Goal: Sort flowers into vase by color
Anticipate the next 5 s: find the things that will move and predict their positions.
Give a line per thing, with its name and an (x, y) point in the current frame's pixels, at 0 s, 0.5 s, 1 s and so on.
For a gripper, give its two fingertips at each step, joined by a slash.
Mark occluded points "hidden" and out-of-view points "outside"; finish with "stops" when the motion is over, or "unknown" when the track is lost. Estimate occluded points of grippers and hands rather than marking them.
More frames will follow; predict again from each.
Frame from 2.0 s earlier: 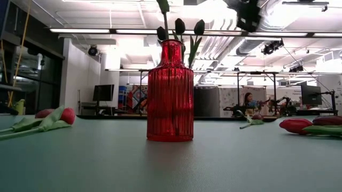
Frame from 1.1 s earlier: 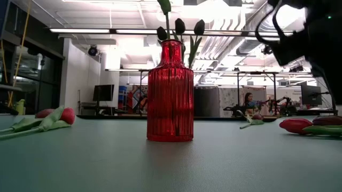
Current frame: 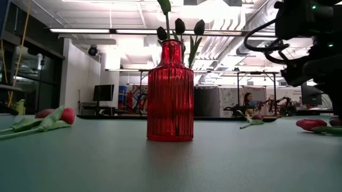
red tulip: (326, 128) (326, 128) (328, 128) (318, 121) (284, 92) (246, 50) (213, 10) hidden (172, 18) (175, 23) (174, 26)
robot's right gripper: outside (325, 118)/(339, 119) (315, 123)/(327, 122) (325, 130)/(332, 129) (297, 114)/(297, 114) (207, 16)/(207, 16) outside outside outside outside outside

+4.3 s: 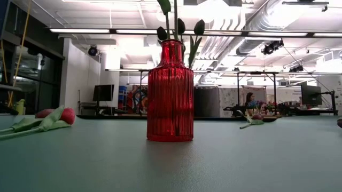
red tulip: (176, 21) (174, 24) (175, 28) stops
red tulip: (46, 124) (46, 124) (46, 124) (46, 124) (46, 124) (46, 124) (44, 125) (49, 127) (56, 131) stops
robot's left gripper: outside outside outside outside (83, 20)/outside (26, 75)/(51, 72) (45, 110)/(52, 111) (42, 124)/(44, 124) (52, 112)/(62, 112) (67, 101)/(77, 100) (57, 123)/(69, 123)
robot's right gripper: outside outside outside outside outside outside outside/(205, 5) stops

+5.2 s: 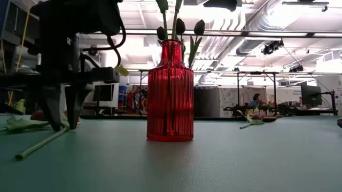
red tulip: (58, 132) hidden hidden hidden hidden hidden hidden (177, 16) (174, 19) (171, 21) (173, 23)
robot's left gripper: (59, 130)/(72, 129) (64, 133)/(69, 132) (103, 53)/(103, 53) outside outside outside outside outside outside outside outside
robot's right gripper: outside/(205, 6) outside/(205, 6) outside/(205, 6) outside/(205, 6) outside/(206, 8) outside outside outside outside stops

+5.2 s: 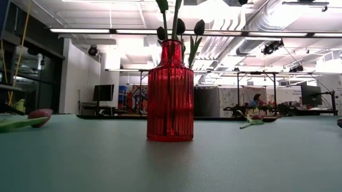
red tulip: (176, 24) (178, 31) stops
purple tulip: (340, 123) (340, 123) (340, 123) (340, 123) (340, 123) (340, 123) (317, 96) (253, 37) (182, 23) (177, 29) (177, 35)
robot's right gripper: outside outside outside (291, 53)/(301, 66) outside outside outside (241, 31)/(241, 31) outside (172, 14)/(172, 14) (171, 12)/(172, 15)

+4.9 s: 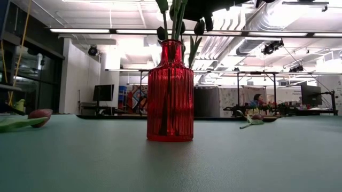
purple tulip: (177, 32) (181, 46) (190, 58) (191, 60) (191, 58) stops
purple tulip: (253, 121) (253, 121) (253, 121) (253, 121) (253, 121) (253, 121) (253, 121) (253, 121) (253, 118) (253, 100) (259, 69)
robot's left gripper: outside outside outside outside outside outside outside (136, 7)/outside (134, 11)/(139, 1) (135, 10)/outside outside
robot's right gripper: (172, 14)/(173, 15) (175, 16)/(181, 29) (214, 49)/(217, 59) (239, 62)/(239, 68) (220, 11)/(221, 27) (247, 53)/(258, 60) (254, 101)/(275, 106) (242, 114)/(262, 116) (249, 123)/(258, 123) (254, 100)/(254, 100) (248, 63)/(248, 63)

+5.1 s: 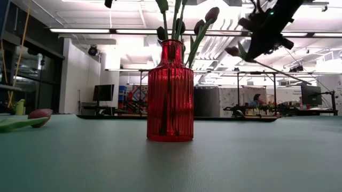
purple tulip: (191, 57) (190, 54) (189, 52) (188, 49) (187, 52) (187, 54) (186, 57) (182, 60) (180, 61) (181, 56) (181, 52)
purple tulip: (260, 63) (253, 51) (245, 39) (238, 28) (223, 28) (207, 29) (193, 29) (182, 27) (175, 29) (176, 36) (176, 43)
robot's right gripper: (248, 60)/(248, 60) (236, 55)/(236, 55) (225, 34)/(225, 34) outside outside outside outside (172, 6)/(172, 6) (171, 10)/(171, 10) (170, 22)/(171, 25) (188, 26)/(189, 34)

